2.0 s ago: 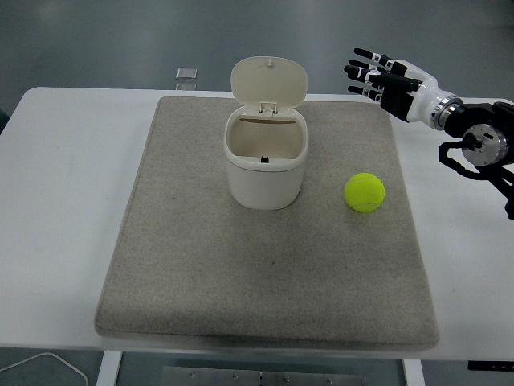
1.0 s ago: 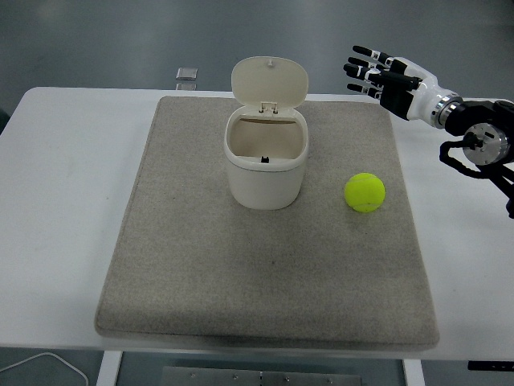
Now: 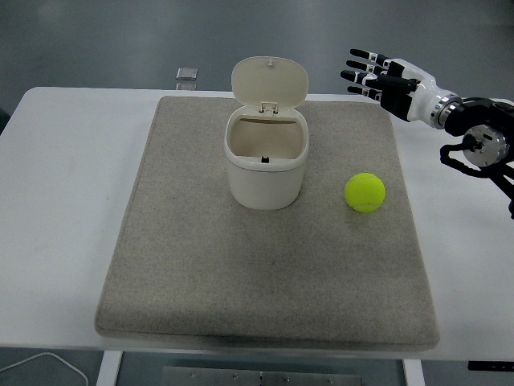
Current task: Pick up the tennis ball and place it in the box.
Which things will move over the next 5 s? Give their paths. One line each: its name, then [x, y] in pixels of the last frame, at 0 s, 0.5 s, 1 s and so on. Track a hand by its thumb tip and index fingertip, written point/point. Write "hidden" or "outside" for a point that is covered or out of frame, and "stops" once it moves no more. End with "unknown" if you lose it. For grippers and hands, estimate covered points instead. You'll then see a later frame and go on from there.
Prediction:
yellow tennis ball: [365, 192] [365, 192] [365, 192] [365, 192] [365, 192] [365, 192] [365, 192] [365, 192] [359, 193] [359, 186] [364, 160]
black and white robot hand: [342, 74]/[351, 51] [348, 87]/[355, 57] [355, 108]/[354, 66] [366, 144]/[351, 93] [375, 181]/[347, 130] [373, 205]/[342, 156] [369, 218]/[337, 171] [372, 216]/[344, 175] [365, 215]/[339, 180] [363, 208]/[338, 174] [367, 182]/[341, 147]

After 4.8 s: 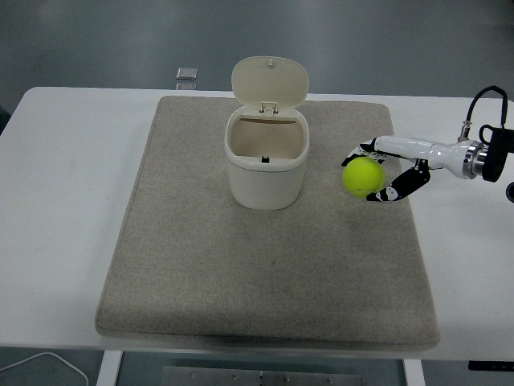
yellow tennis ball: [364, 177] [364, 137] [319, 122] [286, 124] [269, 125] [271, 139] [272, 154] [280, 158] stops
black and white robot hand: [367, 198]/[342, 164] [367, 161]/[340, 124] [325, 146]/[294, 109] [291, 148]/[260, 111] [273, 149]/[244, 112] [277, 150]/[246, 109] [282, 155]/[245, 106] [323, 142]/[286, 92] [344, 105]/[327, 63] [366, 67]/[366, 36] [378, 51]/[385, 29]

